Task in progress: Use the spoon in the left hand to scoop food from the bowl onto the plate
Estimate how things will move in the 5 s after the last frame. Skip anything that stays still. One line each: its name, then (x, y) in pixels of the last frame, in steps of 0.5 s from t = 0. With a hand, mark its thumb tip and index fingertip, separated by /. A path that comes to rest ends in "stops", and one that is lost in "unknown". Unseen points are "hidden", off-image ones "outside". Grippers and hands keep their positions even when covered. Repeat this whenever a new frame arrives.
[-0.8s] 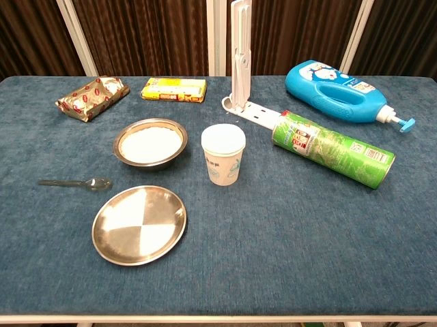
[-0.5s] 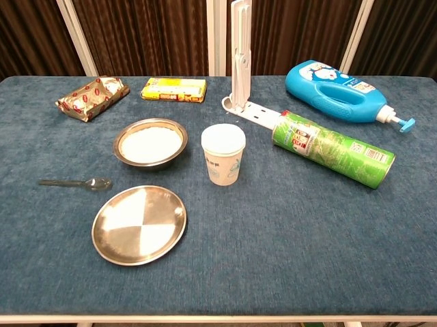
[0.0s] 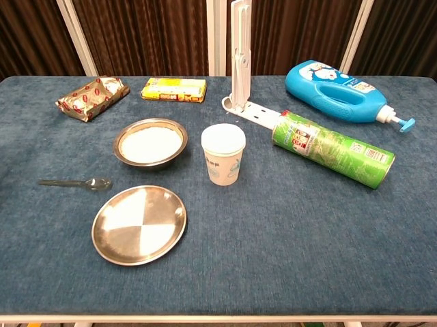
clear plastic spoon: (78, 183) (78, 183) (78, 183) (78, 183) (78, 183) (77, 185) (76, 175) (85, 143) (110, 120) (127, 125) (134, 137)
five-fingered robot hand: outside (46, 174)/(57, 157) (59, 185)/(68, 170) (60, 187)/(67, 176) (61, 189)/(67, 178) (60, 188)/(64, 180) (57, 176)/(60, 169) (65, 139)/(69, 133) (91, 111)/(95, 105) (109, 114)/(114, 108) (118, 130)/(123, 124)

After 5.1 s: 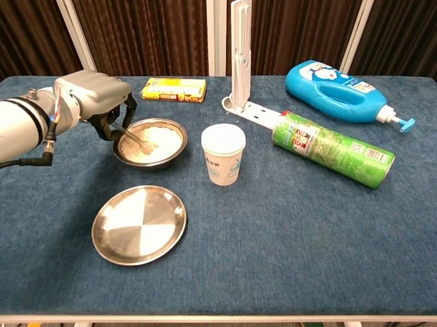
clear plastic spoon: (136, 139) (130, 125) (158, 106) (197, 110) (206, 107) (206, 112) (203, 112) (174, 74) (113, 177) (129, 214) (135, 228)
five-fingered robot hand: (120, 134)/(124, 127) (109, 122)/(113, 115) (136, 104)/(140, 97) (174, 103)/(178, 97) (185, 94)/(190, 87) (192, 93)/(199, 87) (185, 91)/(193, 84) (146, 71)/(154, 62) (92, 168)/(98, 161) (105, 204)/(125, 181) outside

